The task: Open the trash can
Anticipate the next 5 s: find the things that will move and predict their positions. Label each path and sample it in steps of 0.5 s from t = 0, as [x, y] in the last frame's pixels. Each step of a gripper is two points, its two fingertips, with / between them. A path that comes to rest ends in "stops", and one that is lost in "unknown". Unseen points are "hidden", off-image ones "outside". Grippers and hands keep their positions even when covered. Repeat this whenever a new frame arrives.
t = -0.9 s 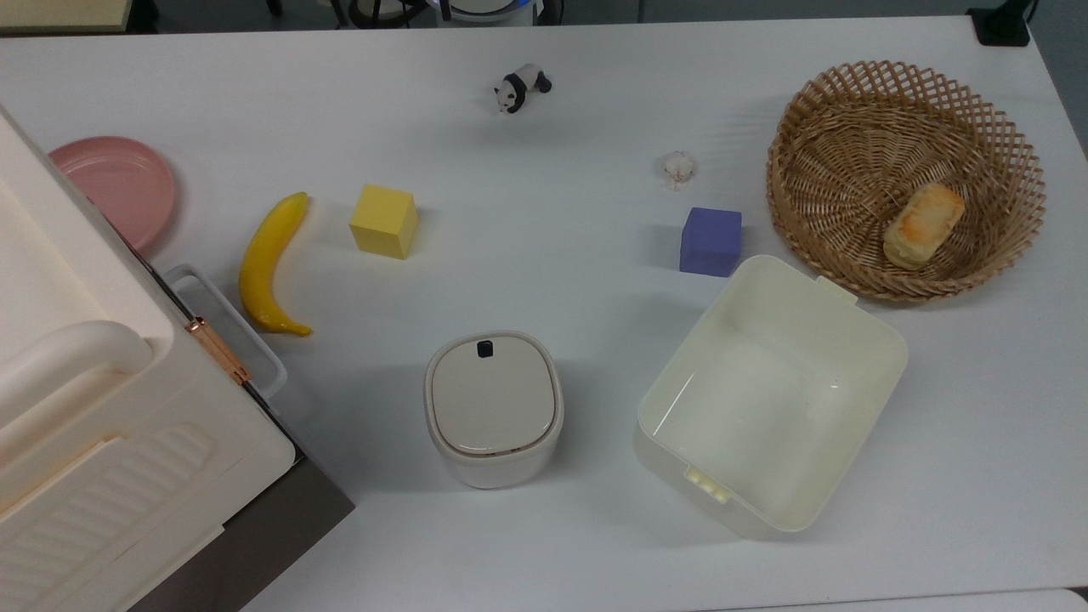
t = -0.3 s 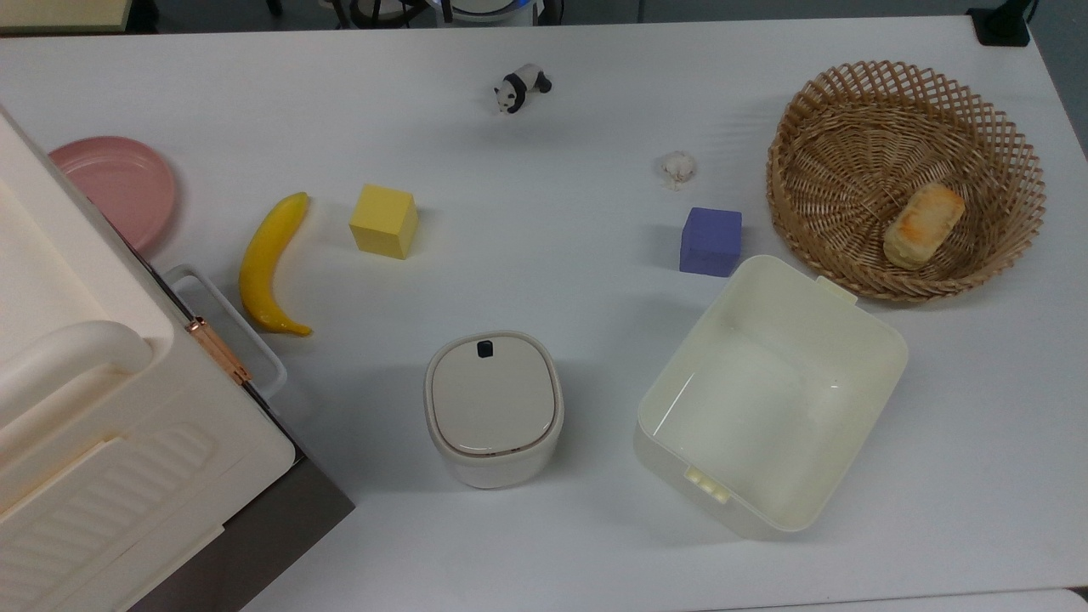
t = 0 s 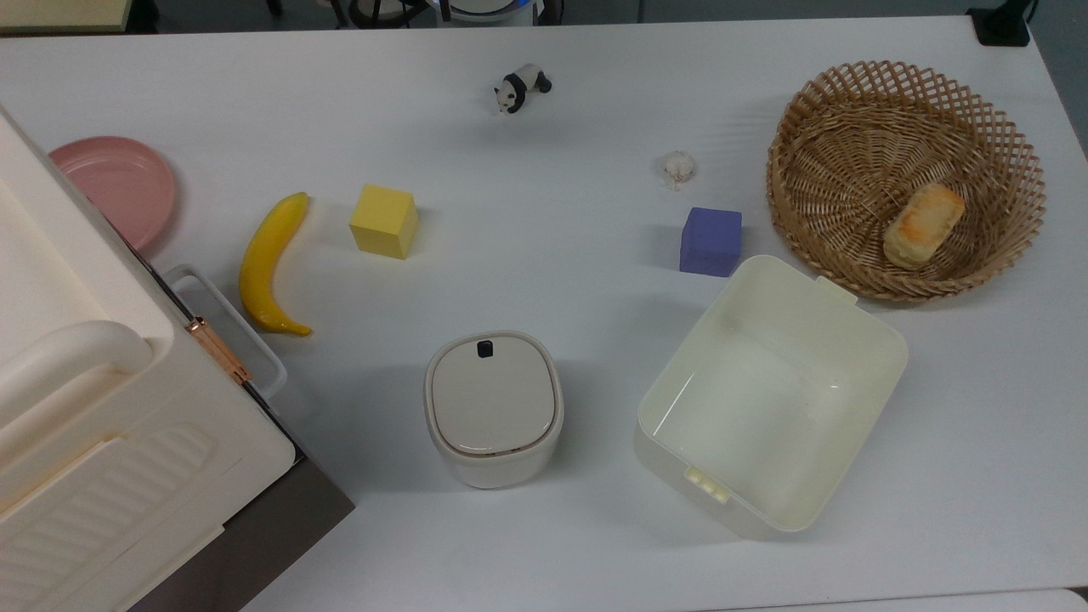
black robot gripper: [343, 26]/[447, 20] [337, 26]/[441, 19] [332, 22]/[436, 17] [330, 20]/[433, 15] [333, 25]/[436, 20] [358, 43]/[450, 38] [402, 55]/[429, 52] [436, 154]/[449, 152] [460, 280]/[472, 278] [486, 363]/[500, 361] [481, 380]/[493, 378]

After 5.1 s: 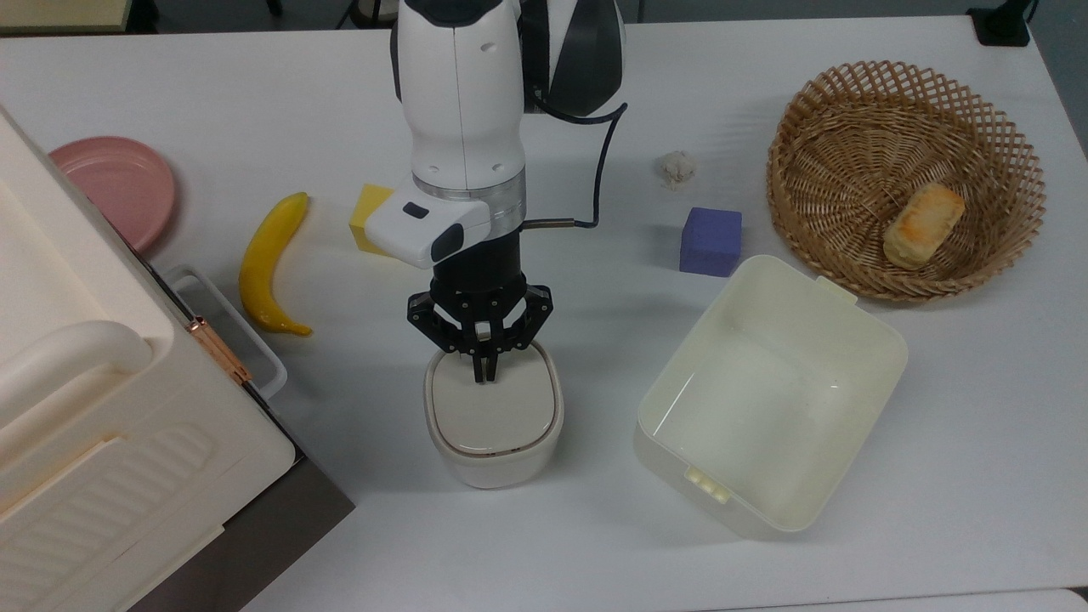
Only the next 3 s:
black robot gripper: [479, 381]/[491, 379] [483, 381]/[495, 379] [472, 348]/[489, 347] [430, 224]/[474, 221] [384, 62]/[491, 57] [369, 51]/[472, 51] [337, 51]/[443, 49]

